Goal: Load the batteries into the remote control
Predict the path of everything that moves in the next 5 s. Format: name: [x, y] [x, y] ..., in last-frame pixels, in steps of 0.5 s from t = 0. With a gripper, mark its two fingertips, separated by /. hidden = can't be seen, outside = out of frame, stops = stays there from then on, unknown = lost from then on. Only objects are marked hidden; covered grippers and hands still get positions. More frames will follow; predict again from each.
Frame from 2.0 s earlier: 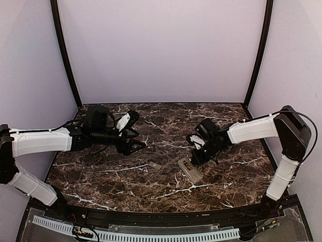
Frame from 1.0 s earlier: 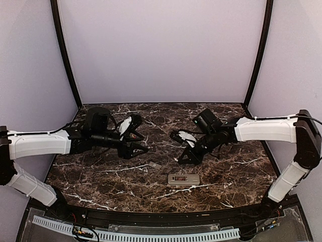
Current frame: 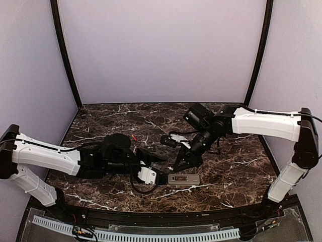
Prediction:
robot's left gripper: [166, 160]/[164, 172] [167, 164]/[165, 172] [166, 168]/[166, 170] [166, 167]/[166, 169] [171, 174]/[171, 176] [175, 176]/[174, 178] [174, 175]/[174, 176] [175, 175]/[175, 177] [177, 176]/[176, 178] [174, 174]/[173, 176] [173, 173]/[173, 175]
robot's right gripper: [174, 171]/[174, 170] [171, 173]/[171, 173] [170, 172]/[170, 171] [171, 172]/[171, 165] [193, 163]/[199, 159] [196, 171]/[203, 169] [195, 172]/[203, 170] [195, 175]/[202, 174] stops

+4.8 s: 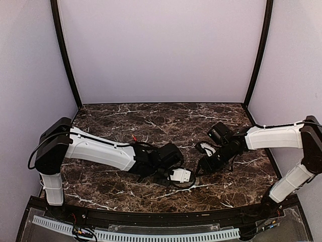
robot's right gripper: [196, 175]/[204, 173] [196, 175]/[204, 174] [195, 178]/[203, 176] [193, 177]/[201, 176] [192, 175]/[200, 173] [189, 174]/[193, 169] [184, 176]/[186, 171] [180, 178]/[181, 174] stops

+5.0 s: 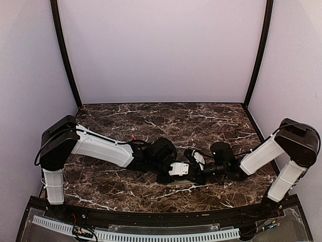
robot's left gripper: [178, 175]/[178, 177] [178, 175]/[178, 177] [178, 175]/[178, 177] [178, 175]/[178, 177] [178, 175]/[178, 177] [178, 173]/[177, 177] [178, 171]/[177, 178] [172, 173]/[171, 181] [165, 168]/[165, 176] [172, 166]/[171, 174] [171, 167]/[170, 174]

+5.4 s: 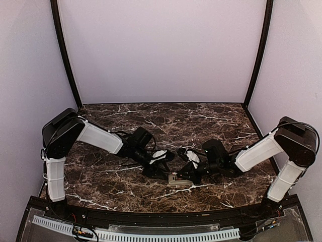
robot's left gripper: [169, 171]/[167, 179] [174, 169]/[171, 176] [173, 171]/[171, 176] [174, 172]/[173, 175] [175, 170]/[174, 176] [173, 167]/[171, 174] [170, 166]/[171, 172] [175, 165]/[177, 171] [173, 169]/[175, 174] [174, 171]/[175, 175] [175, 174]/[176, 177]

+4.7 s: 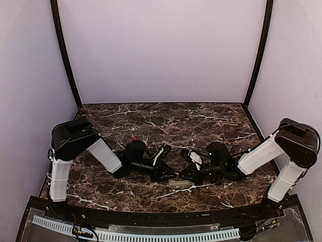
robot's right gripper: [179, 176]/[180, 175] [179, 177]/[180, 176] [179, 177]/[180, 176] [179, 177]/[180, 176] [181, 182]/[182, 177] [185, 167]/[189, 162] [199, 167]/[205, 166] [200, 167]/[207, 167] [197, 168]/[204, 168] [195, 173]/[202, 173] [196, 179]/[204, 178]

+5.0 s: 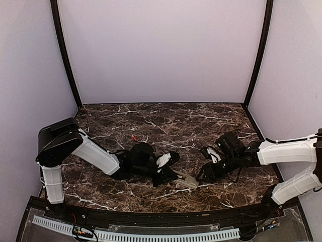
grey remote control: [185, 179] [182, 182] [179, 184] [175, 186] [168, 187] [165, 188] stops
robot's left gripper: [177, 177]/[177, 178] [173, 172]/[174, 173] [163, 162]/[163, 163] [145, 154]/[146, 155] [134, 153]/[135, 154] [136, 159]/[137, 160] [148, 182]/[148, 183] [154, 185]/[155, 186] [150, 181]/[151, 183] [143, 175]/[144, 176] [145, 175]/[146, 177]
robot's right gripper: [196, 179]/[204, 178] [186, 176]/[195, 167] [175, 184]/[183, 174] [167, 192]/[170, 183] [158, 195]/[156, 184] [161, 193]/[156, 176] [173, 146]/[182, 133] [172, 161]/[181, 156] [171, 161]/[181, 159] [172, 166]/[183, 164] [174, 171]/[184, 168]

